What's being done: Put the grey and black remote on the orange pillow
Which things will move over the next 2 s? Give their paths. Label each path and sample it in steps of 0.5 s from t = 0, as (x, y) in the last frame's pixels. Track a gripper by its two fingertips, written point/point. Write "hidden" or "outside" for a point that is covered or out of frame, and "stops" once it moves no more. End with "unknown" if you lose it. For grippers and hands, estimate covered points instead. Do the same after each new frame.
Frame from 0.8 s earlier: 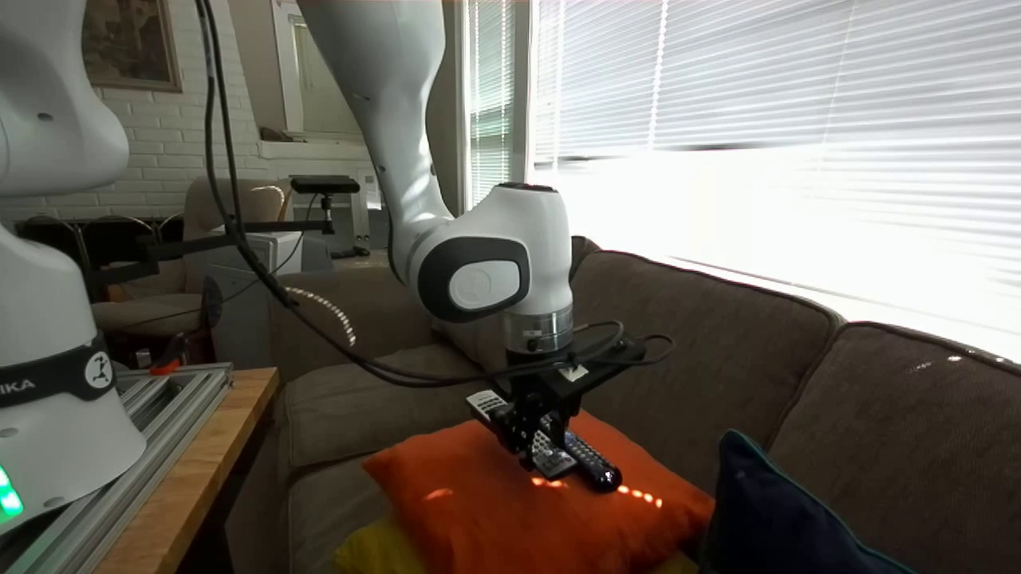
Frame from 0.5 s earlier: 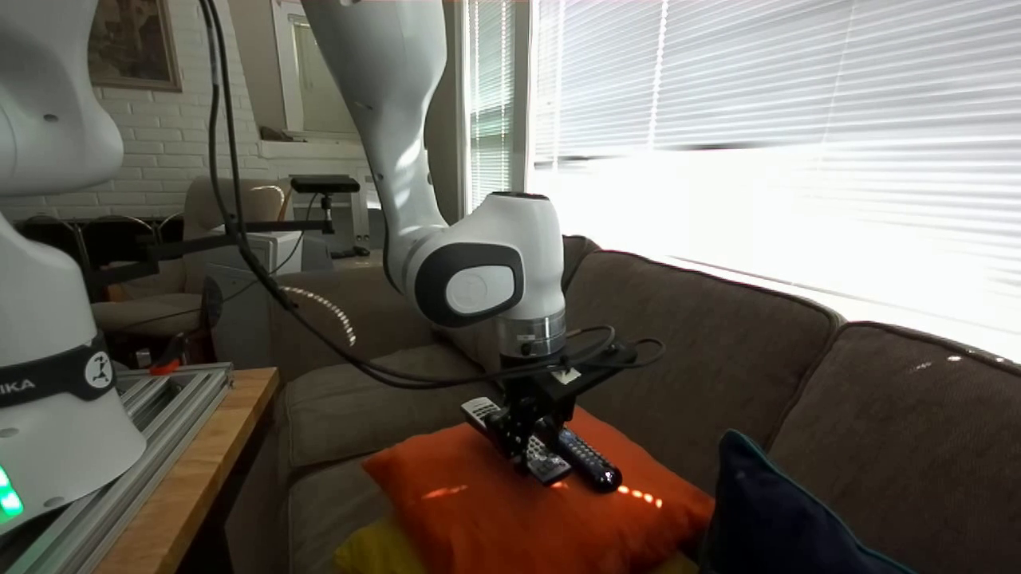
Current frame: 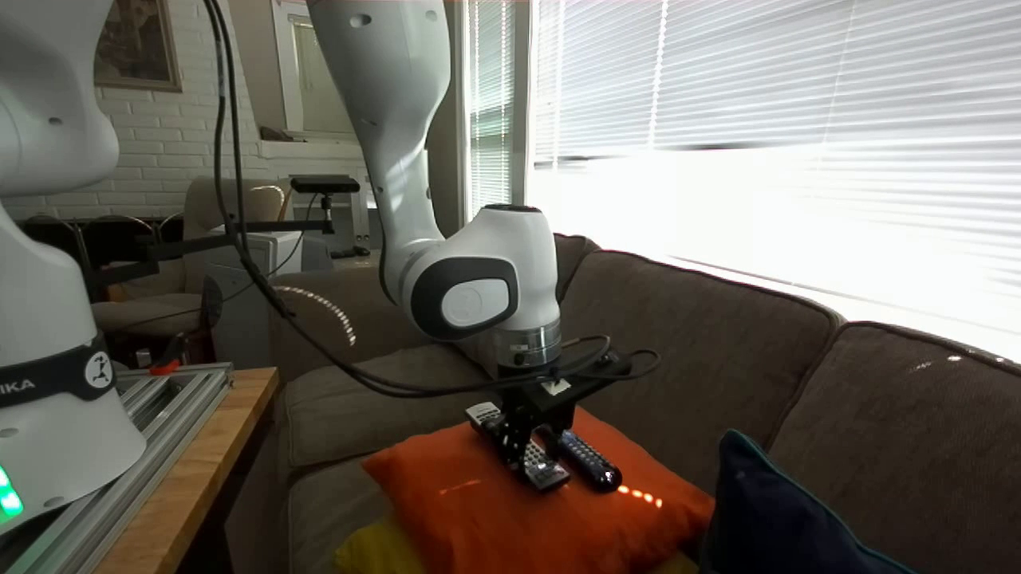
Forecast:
gripper: (551, 459)/(522, 477) (559, 453)/(511, 479) (562, 449)/(505, 469) (563, 417)/(500, 415) (573, 401)/(513, 385)

